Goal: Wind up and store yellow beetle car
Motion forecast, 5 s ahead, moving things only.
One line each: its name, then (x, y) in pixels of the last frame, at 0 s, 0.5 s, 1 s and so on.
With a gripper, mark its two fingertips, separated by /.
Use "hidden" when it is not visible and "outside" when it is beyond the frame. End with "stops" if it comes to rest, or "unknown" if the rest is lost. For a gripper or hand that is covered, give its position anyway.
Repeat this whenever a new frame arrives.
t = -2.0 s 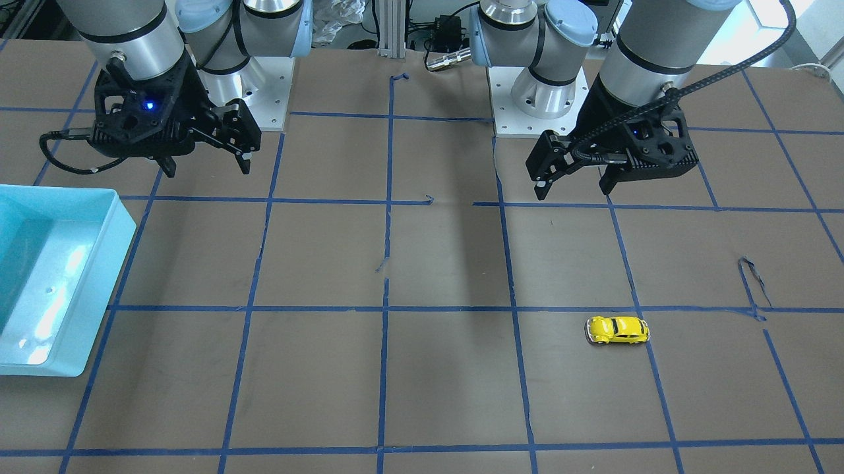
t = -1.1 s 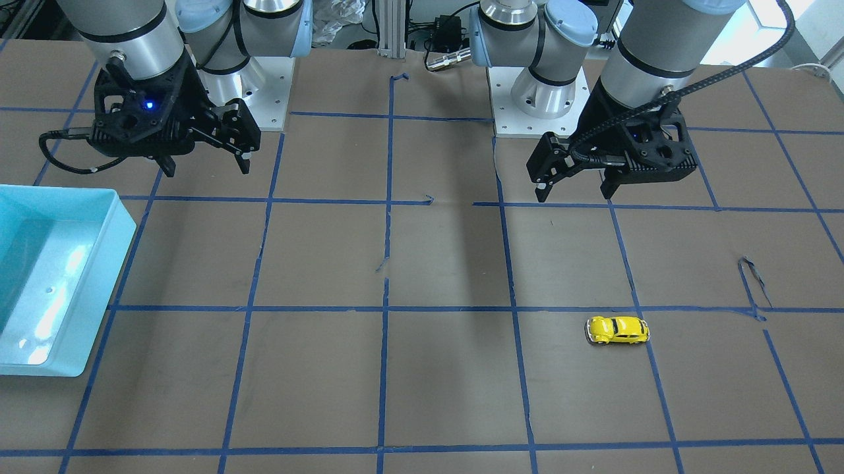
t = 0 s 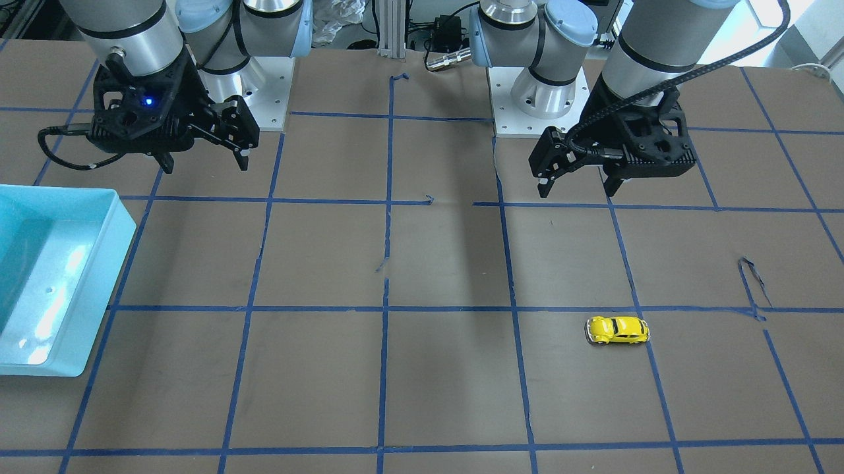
robot's left gripper: (604, 192)/(544, 194) (605, 192)/(546, 197) (604, 192)/(546, 197) (611, 197)/(554, 204) (661, 237)/(615, 254) (657, 277)/(626, 306) (639, 283)/(632, 326) (629, 295)/(632, 341) (623, 303)/(628, 348) stops

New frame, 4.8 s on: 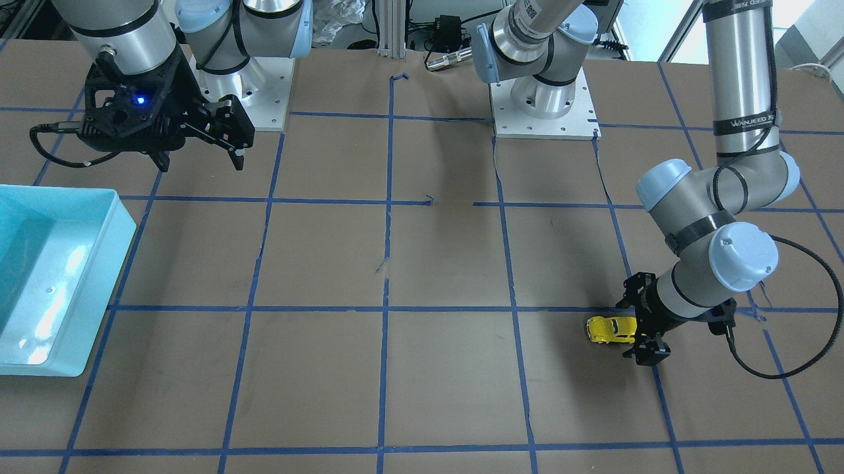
yellow beetle toy car: (617, 330) (617, 330) (617, 330) (618, 330) (620, 330) (621, 329) (627, 329) (633, 329) (636, 329) (641, 329) (649, 328)
robot's left gripper: (619, 309)/(626, 354) (620, 307)/(628, 352) (617, 309)/(625, 350) (614, 320)/(618, 342) (613, 319)/(617, 341) (618, 319)/(622, 340) (624, 318)/(628, 340) (630, 318)/(635, 340) (633, 319)/(637, 340) (641, 318)/(645, 339) (646, 317)/(651, 339)

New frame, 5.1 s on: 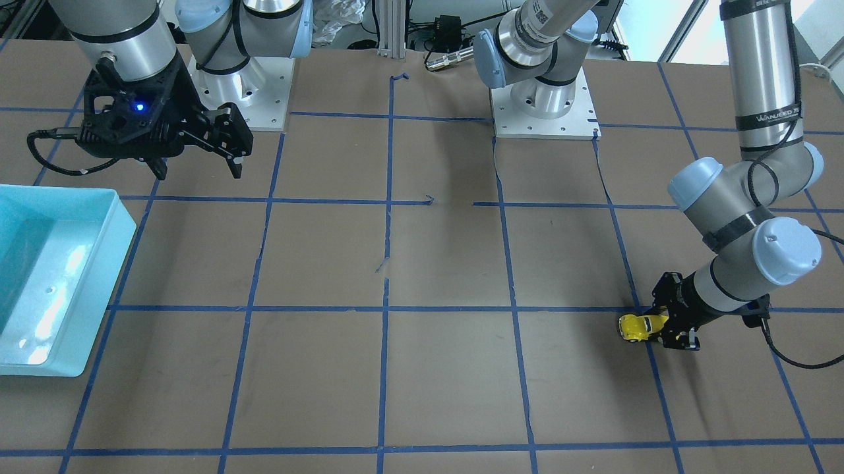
yellow beetle toy car: (650, 328) (652, 328) (657, 326) (662, 325) (656, 324) (631, 323) (606, 322) (558, 320) (446, 317) (333, 313) (298, 312)
robot's left gripper: (646, 317)/(651, 339) (649, 318)/(653, 339) (651, 317)/(655, 339) (656, 316)/(661, 338) (663, 315)/(668, 336) (665, 315)/(669, 336) (672, 300)/(681, 341) (675, 299)/(685, 343) (676, 299)/(685, 344) (686, 300)/(696, 346) (671, 288)/(672, 336)

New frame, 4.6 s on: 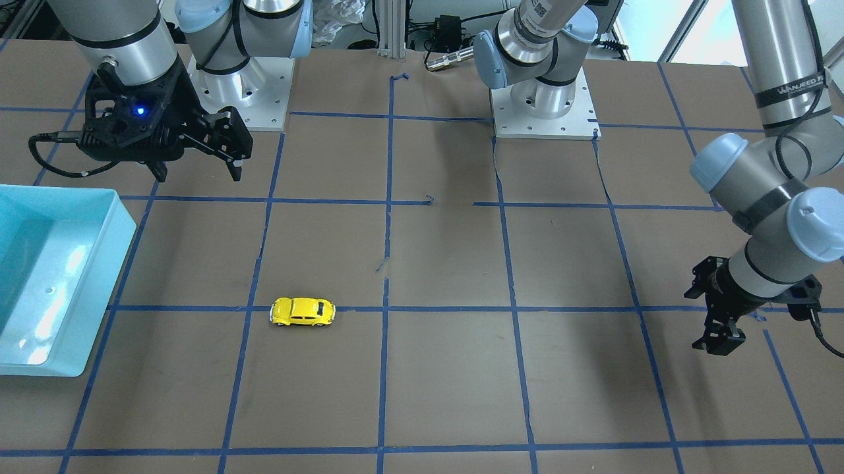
yellow beetle toy car: (302, 312) (297, 312) (292, 312) (289, 312) (289, 312) (289, 312) (289, 312) (289, 312) (289, 312) (281, 310) (271, 308)
robot's left gripper: (686, 299)/(695, 346) (664, 280)/(659, 327) (628, 243)/(593, 277) (598, 206)/(544, 223) (604, 197)/(542, 202) (602, 193)/(539, 197) (603, 181)/(540, 185) stops
robot's right gripper: (235, 176)/(167, 176) (236, 186)/(169, 186) (247, 219)/(181, 233) (259, 239)/(205, 273) (280, 260)/(243, 302) (304, 270)/(279, 313) (306, 275)/(288, 319) (302, 282)/(286, 326) (301, 283)/(286, 326) (293, 292)/(283, 320) (283, 297)/(274, 318)

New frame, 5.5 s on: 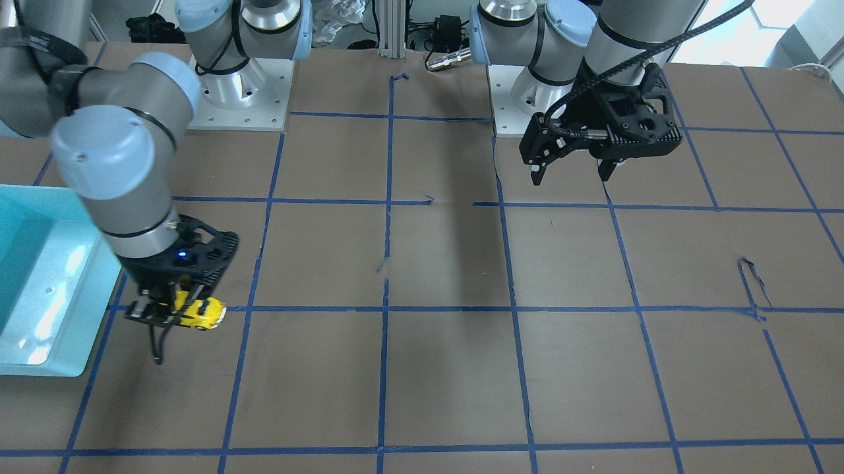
yellow beetle toy car: (193, 311) (122, 296) (52, 282) (20, 278) (33, 287) (42, 295) (41, 300) (40, 305) stops
robot's right gripper: (194, 295)/(180, 319) (27, 288)/(9, 315) outside (16, 264)/(8, 288) (29, 270)/(23, 293) (34, 266)/(25, 298) (11, 246)/outside outside (75, 204)/(1, 218) (197, 208)/(129, 211) (226, 165)/(157, 166)

